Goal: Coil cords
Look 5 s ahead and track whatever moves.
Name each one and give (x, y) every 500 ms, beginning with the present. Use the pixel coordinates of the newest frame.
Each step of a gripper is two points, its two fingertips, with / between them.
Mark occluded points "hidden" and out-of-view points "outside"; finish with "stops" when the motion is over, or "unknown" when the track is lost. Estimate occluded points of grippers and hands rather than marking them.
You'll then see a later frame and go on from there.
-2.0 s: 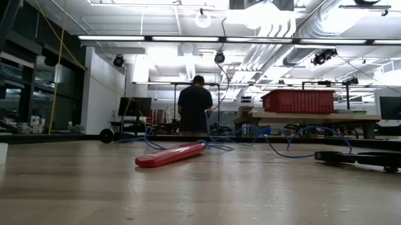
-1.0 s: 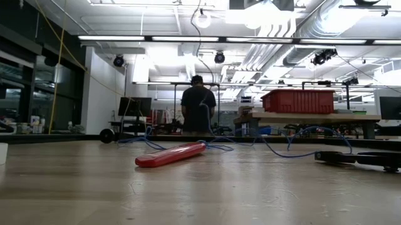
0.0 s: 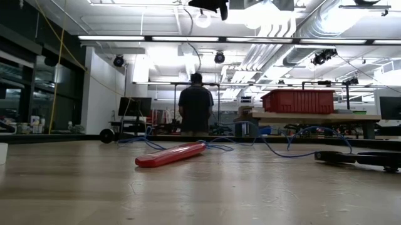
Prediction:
blue cord: (224, 122) (224, 122) (224, 122) (238, 126) (245, 125) (244, 123) (245, 124) (243, 123) (237, 123) (228, 122) (230, 122)
robot's right gripper: outside/(189, 5) outside/(185, 0) outside outside outside outside outside outside outside outside outside

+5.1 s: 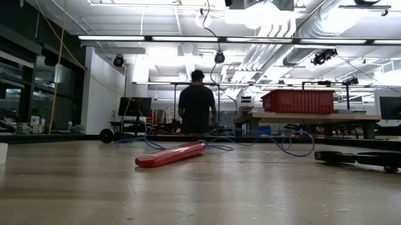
blue cord: (231, 122) (231, 122) (231, 122) (235, 123) (235, 123) (223, 120) (221, 120) stops

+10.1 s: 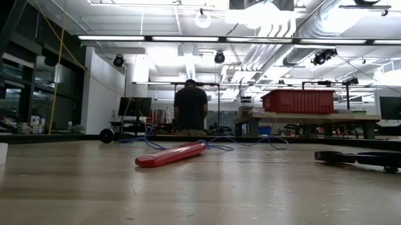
blue cord: (227, 116) (224, 112) (225, 110) (222, 110) (225, 110) (229, 110) (228, 109) (229, 109) (226, 109) (215, 110) (209, 110)

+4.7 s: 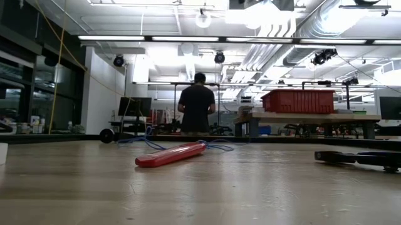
blue cord: (209, 110) (209, 110) (209, 110) (216, 109) (220, 109) (219, 109) (212, 108) (202, 107) (190, 107) (177, 110) (169, 111)
robot's right gripper: outside outside outside outside outside outside outside outside outside/(205, 1) outside/(195, 3) outside

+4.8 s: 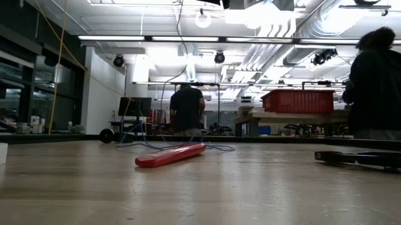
blue cord: (169, 111) (168, 111) (168, 111) (168, 111) (168, 111) (168, 111) (170, 112) (178, 113) (184, 114) stops

